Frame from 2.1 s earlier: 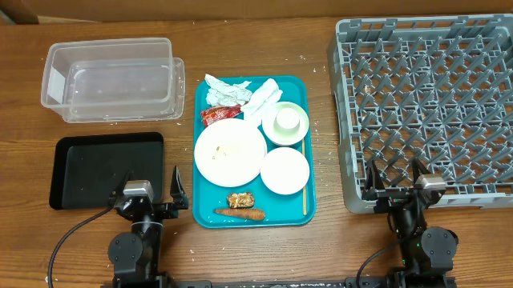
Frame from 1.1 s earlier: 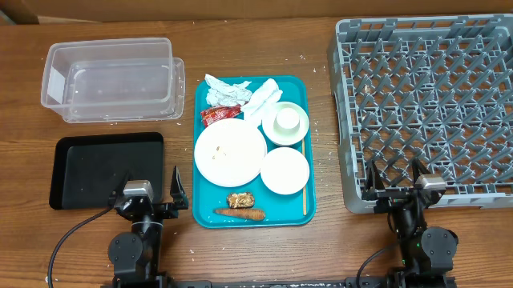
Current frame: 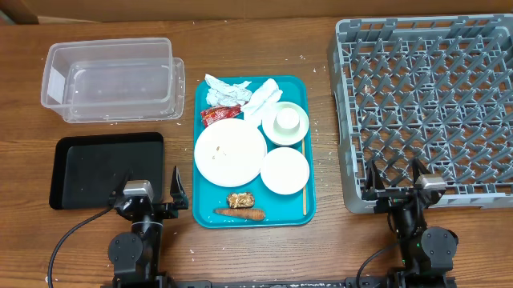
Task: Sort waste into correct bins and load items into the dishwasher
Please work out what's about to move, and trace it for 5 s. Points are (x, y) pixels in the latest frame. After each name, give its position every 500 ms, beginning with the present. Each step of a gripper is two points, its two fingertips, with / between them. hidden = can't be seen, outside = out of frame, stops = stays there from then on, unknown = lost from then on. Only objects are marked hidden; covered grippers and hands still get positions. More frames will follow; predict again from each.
robot's left gripper: (133, 171)/(175, 168) (133, 171)/(175, 168) (130, 164)/(174, 163) (153, 155)/(197, 172) (160, 155)/(202, 174) (167, 119)/(205, 135) (195, 127)/(227, 132) (214, 122)/(252, 130) (198, 136)/(237, 136) (217, 151)/(255, 160) (221, 169)/(257, 180)

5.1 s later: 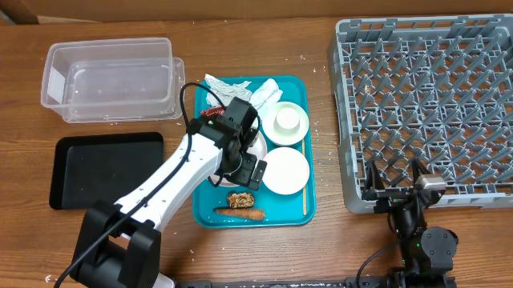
small white dish: (285, 170) (285, 170) (285, 170) (286, 172) (288, 179) (289, 181) (288, 183) (286, 187) (287, 194) stops
robot's left gripper: (221, 170)/(257, 182) (219, 160)/(255, 172) (223, 152)/(257, 164) (229, 145)/(263, 157) (236, 149)/(269, 164) (240, 134)/(272, 149) (244, 140)/(276, 156) (241, 142)/(274, 156) (244, 148)/(275, 164) (255, 157)/(270, 165) (259, 160)/(265, 163)

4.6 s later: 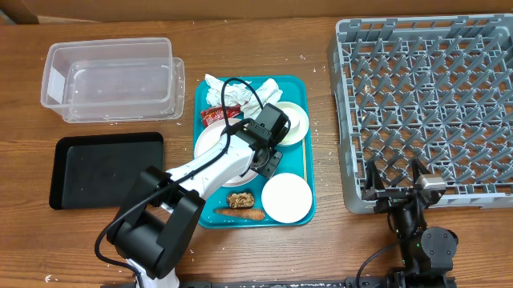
large white plate: (230, 152) (230, 151) (233, 148) (233, 145) (231, 145) (229, 145) (230, 144) (222, 146) (200, 136) (157, 136) (133, 145)
white rice: (230, 154) (230, 154) (232, 150) (232, 146) (230, 146) (228, 146) (229, 145) (221, 146) (200, 137) (157, 137) (134, 149)
robot's left gripper: (256, 158)/(269, 165) (260, 160)/(265, 164) (264, 160)/(265, 161) (262, 161)/(262, 161) (259, 153)/(259, 153) (256, 155)/(256, 155) (259, 154)/(259, 154) (255, 157)/(255, 157) (240, 143)/(240, 143) (190, 129)/(190, 129) (164, 124)/(164, 123)

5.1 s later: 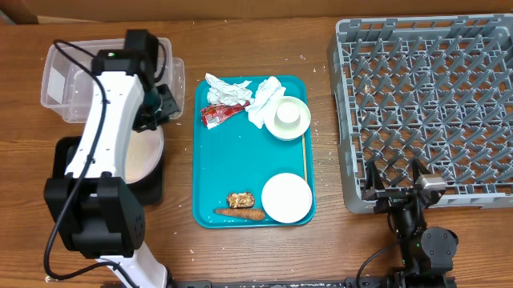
large white plate: (130, 147) (138, 146) (137, 150) (145, 148) (140, 149) (135, 147) (129, 144) (121, 140) stops
white rice: (131, 152) (135, 154) (132, 158) (137, 160) (132, 164) (127, 168) stops
robot's left gripper: (160, 124)/(160, 124) (162, 122)/(162, 121) (157, 126)/(157, 126) (165, 122)/(165, 122) (151, 123)/(151, 123) (149, 122)/(150, 122) (132, 119)/(132, 119) (119, 119)/(119, 119) (111, 114)/(111, 114) stops

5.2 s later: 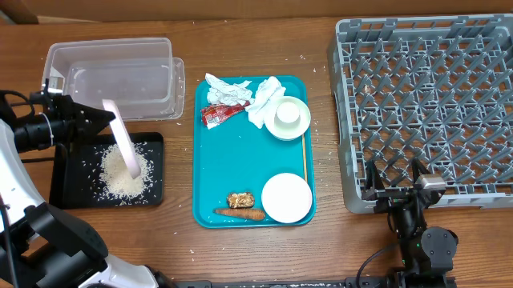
large white plate: (122, 138) (138, 137) (182, 138) (221, 141) (221, 148) (224, 153) (225, 153) (228, 155) (230, 157) stops
robot's left gripper: (114, 115)/(114, 115) (125, 120)/(125, 120) (196, 118)/(196, 118) (254, 138)/(255, 138) (254, 144)/(254, 144) (255, 151)/(255, 151) (256, 153)/(258, 154) (250, 157)/(262, 159) (261, 157)/(281, 166) (266, 161)/(291, 177) (243, 113)/(278, 122)

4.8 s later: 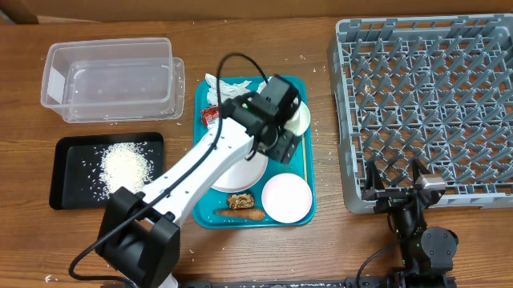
red wrapper: (223, 113) (223, 113) (223, 113) (224, 113) (224, 113) (224, 114) (227, 118) (231, 104) (228, 99) (216, 92) (148, 65)
crumpled white napkin: (227, 91) (227, 91) (227, 91) (228, 92) (230, 92) (230, 92) (232, 94) (236, 76) (244, 80) (247, 88) (246, 88)
robot's left gripper: (258, 138)/(288, 150) (208, 85)/(243, 86) (207, 77)/(232, 89) (213, 93)/(233, 111) (214, 102)/(228, 116) (219, 107)/(223, 111) (220, 121)/(220, 121) (225, 97)/(225, 97) (222, 93)/(222, 93) (218, 82)/(218, 82) (130, 45)/(133, 44)

